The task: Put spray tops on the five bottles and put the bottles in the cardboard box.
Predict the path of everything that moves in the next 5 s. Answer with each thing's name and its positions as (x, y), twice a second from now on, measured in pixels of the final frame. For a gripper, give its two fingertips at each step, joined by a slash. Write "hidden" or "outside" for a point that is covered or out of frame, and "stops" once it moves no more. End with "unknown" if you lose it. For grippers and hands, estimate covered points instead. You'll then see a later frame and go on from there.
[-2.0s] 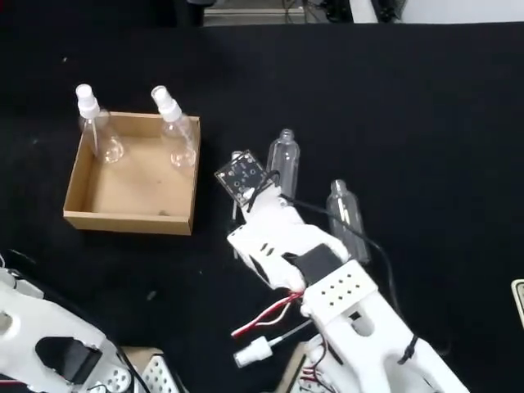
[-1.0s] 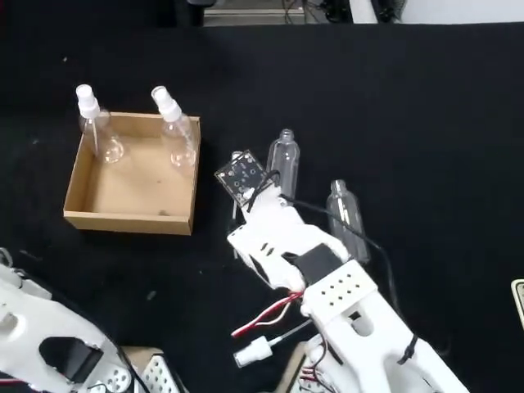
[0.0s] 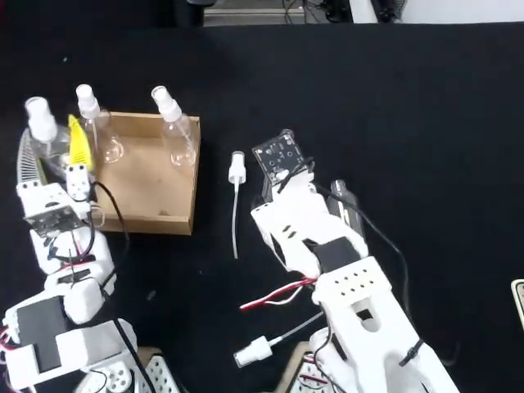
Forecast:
clear bottle with white spray top: (51, 141) (62, 147) (72, 153) (82, 159) (87, 166) (89, 168) (88, 170) (86, 175) (84, 179) stops
left gripper: (26, 129)/(71, 115) (39, 136)/(83, 123) (53, 143)/(94, 132) (64, 150)/(104, 141) (70, 159)/(108, 150) (72, 161)/(109, 152) (70, 161)/(110, 151) (63, 161)/(109, 150) (57, 161)/(108, 149) (50, 160)/(103, 147) (41, 158)/(96, 143)

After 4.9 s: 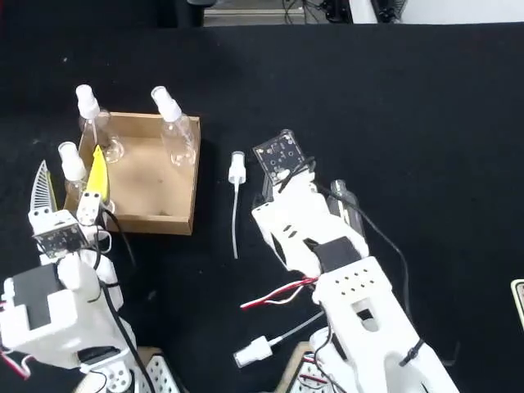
left gripper: (44, 160)/(98, 145) (28, 150)/(88, 134) (5, 134)/(75, 116) (16, 149)/(82, 133) (87, 160)/(148, 150) (114, 181)/(171, 179) (141, 202)/(194, 208) (151, 210)/(203, 219) stops
right gripper: (262, 196)/(276, 191) (262, 196)/(276, 191) (262, 196)/(276, 191) (262, 194)/(278, 189) (293, 184)/(314, 182) (272, 178)/(298, 176) (252, 173)/(281, 169) (238, 162)/(272, 160) (232, 172)/(266, 170) (229, 170)/(261, 168) (228, 168)/(255, 165)

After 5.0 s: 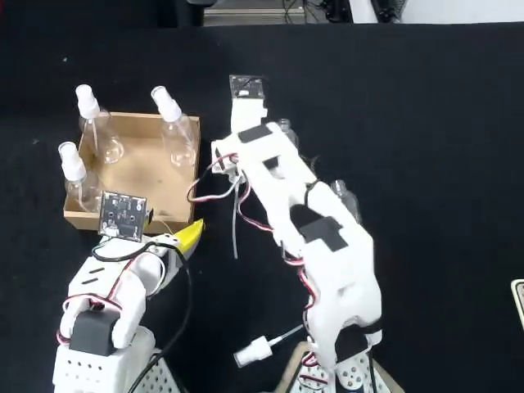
clear plastic bottle: (282, 160) (282, 160) (282, 160) (282, 160) (282, 160) (282, 160) (277, 164) (272, 167) (265, 187) (260, 229) (261, 245)
white spray top with tube: (237, 199) (242, 213) (324, 211) hidden (409, 251) (401, 257) stops
left gripper: (151, 210)/(203, 219) (151, 210)/(203, 219) (151, 210)/(203, 219) (154, 214)/(205, 225) (171, 224)/(221, 240) (170, 228)/(219, 245) stops
right gripper: (228, 168)/(255, 165) (232, 180)/(250, 179) (318, 176)/(337, 176) (421, 200)/(439, 205) (400, 211)/(424, 217) (331, 173)/(370, 174) (310, 175)/(344, 174) (289, 178)/(318, 175) (273, 199)/(298, 193) (268, 235)/(289, 226) (280, 240)/(298, 230)

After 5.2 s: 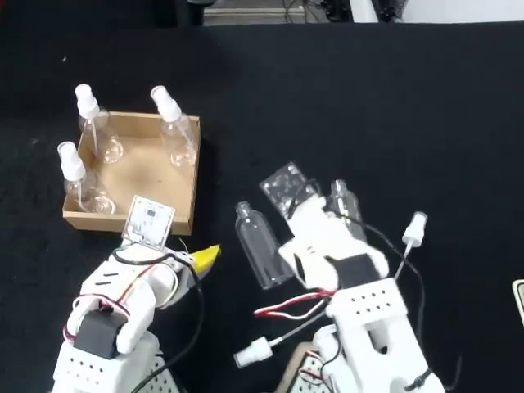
clear plastic bottle: (262, 246) (242, 255) (250, 256) (252, 256) (252, 256) (248, 256) (244, 256) (240, 255) (241, 253) (241, 252) (243, 245)
white spray top with tube: (401, 257) (401, 257) (401, 257) (401, 257) (401, 257) (401, 257) (401, 257) (401, 257) (399, 254) (397, 252) (400, 240)
left gripper: (171, 228)/(219, 246) (170, 229)/(219, 247) (187, 239)/(234, 262) (214, 241)/(257, 267) (231, 245)/(278, 263) (233, 244)/(277, 261) (232, 241)/(270, 260) (231, 238)/(265, 259) (232, 237)/(265, 259) (233, 235)/(265, 258) (236, 229)/(267, 252)
right gripper: (289, 237)/(306, 228) (264, 250)/(279, 240) (306, 216)/(326, 210) (375, 217)/(401, 220) (400, 227)/(431, 234) (404, 228)/(433, 236) (405, 226)/(433, 235) (406, 224)/(431, 233) (403, 221)/(426, 230) (401, 218)/(421, 226) (403, 206)/(421, 213)

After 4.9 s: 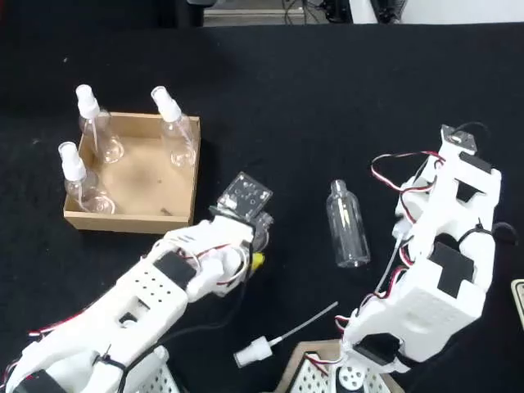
clear plastic bottle: (242, 251) (250, 223) (258, 207) (262, 194) (263, 189) (263, 189) (263, 189) (263, 189) (263, 189) (272, 196) (203, 164)
white spray top with tube: (395, 250) (416, 202) (383, 137) (347, 96) (324, 88) (310, 97) (295, 112) (281, 149) (276, 164) (285, 171) (208, 135)
left gripper: (233, 234)/(264, 257) (246, 210)/(277, 230) (253, 191)/(286, 211) (254, 176)/(290, 197) (254, 170)/(291, 191) (254, 170)/(292, 191) (255, 169)/(292, 191) (254, 169)/(292, 190) (254, 169)/(292, 190) (263, 174)/(300, 198) (190, 146)/(232, 156)
right gripper: (399, 216)/(417, 223) (421, 168)/(440, 174) (379, 102)/(407, 106) (338, 57)/(371, 54) (315, 49)/(348, 44) (300, 63)/(333, 58) (287, 83)/(319, 76) (277, 124)/(316, 111) (303, 143)/(350, 129) (331, 167)/(363, 158) (328, 189)/(345, 185)

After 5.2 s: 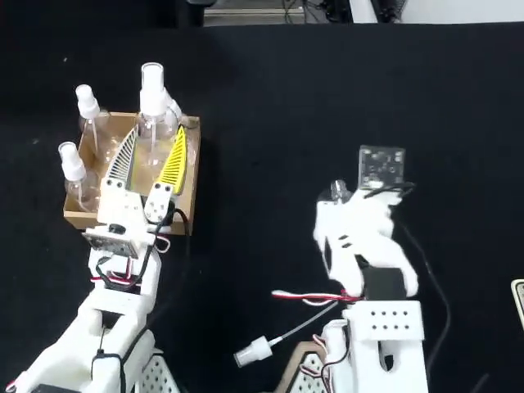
clear plastic bottle: (153, 141) (140, 140) (129, 139) hidden hidden hidden hidden hidden hidden hidden hidden
white spray top with tube: (152, 108) (136, 107) (123, 106) hidden hidden hidden hidden hidden hidden hidden hidden
left gripper: (138, 124)/(182, 125) (124, 125)/(169, 123) (114, 125)/(159, 121) outside outside outside outside outside outside outside outside

